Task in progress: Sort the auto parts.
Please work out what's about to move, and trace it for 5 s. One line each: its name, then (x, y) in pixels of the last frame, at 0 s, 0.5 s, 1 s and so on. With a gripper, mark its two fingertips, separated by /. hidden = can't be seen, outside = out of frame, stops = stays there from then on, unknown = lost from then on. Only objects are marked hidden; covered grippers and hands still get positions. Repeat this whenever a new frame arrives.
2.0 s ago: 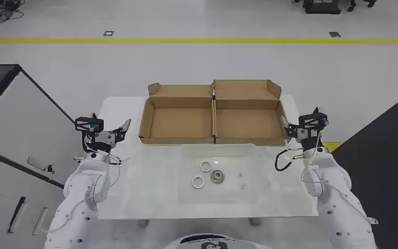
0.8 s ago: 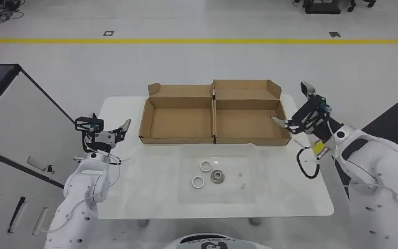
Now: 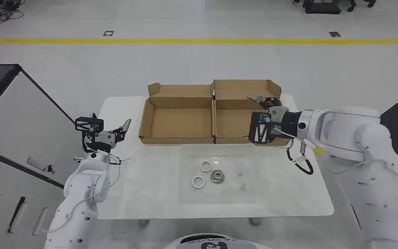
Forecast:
robot's right gripper: (244, 139)/(251, 92) (243, 151)/(237, 105) (246, 168)/(228, 125) (251, 181)/(227, 142) (254, 189)/(229, 151) (252, 184)/(233, 153) (250, 181)/(236, 158) (250, 184)/(238, 165) (249, 189)/(238, 172) stops

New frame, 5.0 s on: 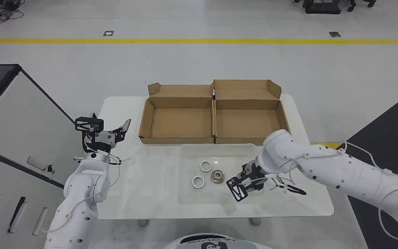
robot's right gripper: (248, 190)/(239, 175) (249, 190)/(240, 175) (249, 189)/(241, 176) (247, 188)/(241, 177) (244, 183)/(244, 182) (240, 175)/(240, 175) (238, 165)/(238, 165) (230, 150)/(230, 149) (215, 134)/(215, 134) (204, 123)/(204, 122) (199, 126)/(199, 125)

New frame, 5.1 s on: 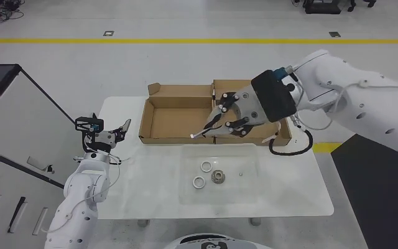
small silver bolt: (197, 134) (220, 127) (234, 124) (247, 122) (250, 121) (255, 126) (305, 137) (288, 144) (288, 157) (320, 174) (260, 156)
robot's right gripper: (200, 127)/(199, 127) (221, 119)/(221, 118) (249, 113)/(249, 112) (249, 113)/(249, 112) (249, 113)/(249, 112) (247, 117)/(246, 116) (295, 126)/(294, 124) (302, 133)/(301, 132) (265, 139)/(265, 138) (323, 155)/(322, 154) (259, 148)/(258, 147)

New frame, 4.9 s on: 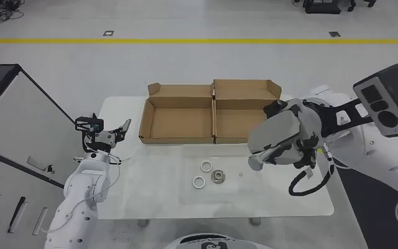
small silver bolt: (261, 159) (256, 146) (248, 112) (239, 78) (241, 79) (246, 88) (250, 96) (250, 96) (251, 97) (256, 102) (264, 111)
robot's right gripper: (259, 147)/(258, 146) (253, 134)/(253, 133) (264, 84)/(264, 84) (246, 70)/(246, 70) (232, 82)/(232, 82) (248, 98)/(248, 98) (251, 94)/(251, 93) (252, 94)/(252, 93) (252, 94)/(252, 93) (261, 97)/(261, 97) (265, 108)/(265, 107)

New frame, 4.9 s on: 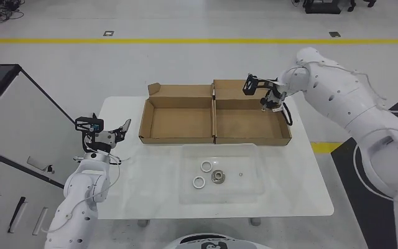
small silver bolt: (264, 109) (263, 119) (261, 125) (260, 128) (259, 129) (259, 129) (260, 129) (260, 129) (260, 129) (260, 129) hidden
robot's right gripper: (265, 106)/(265, 106) (264, 116)/(264, 116) (261, 122)/(261, 122) (261, 127)/(261, 126) (260, 129)/(262, 126) (259, 132)/(265, 120) (255, 123)/(263, 97) (244, 122)/(246, 93) (248, 121)/(243, 89) (247, 134)/(244, 97) (247, 154)/(247, 114)

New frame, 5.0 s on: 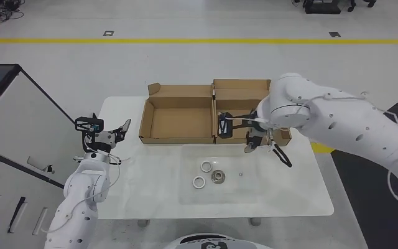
robot's right gripper: (247, 154)/(247, 114) (241, 163)/(241, 124) (240, 168)/(238, 130) (235, 177)/(232, 140) (232, 174)/(232, 156) (236, 178)/(236, 161) (238, 179)/(239, 164) (240, 178)/(241, 165) (240, 176)/(241, 165) (240, 175)/(241, 167) (241, 172)/(241, 172)

